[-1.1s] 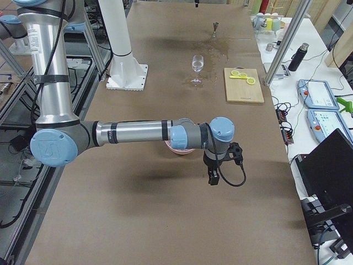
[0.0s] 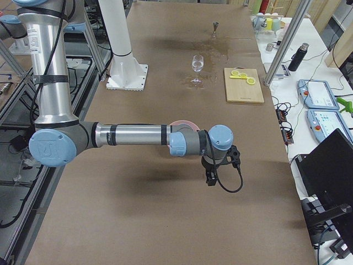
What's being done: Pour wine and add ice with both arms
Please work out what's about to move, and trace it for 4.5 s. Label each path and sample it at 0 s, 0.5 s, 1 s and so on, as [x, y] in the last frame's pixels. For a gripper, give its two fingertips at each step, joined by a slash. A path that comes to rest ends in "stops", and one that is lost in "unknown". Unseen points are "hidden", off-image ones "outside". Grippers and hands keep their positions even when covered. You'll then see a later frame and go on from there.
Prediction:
robot's right gripper: [205, 163]/[209, 182] [207, 158]/[211, 176] [208, 156]/[212, 173] [207, 157]/[211, 175] [207, 158]/[211, 176] [205, 157]/[210, 175] [206, 155]/[210, 173] stops

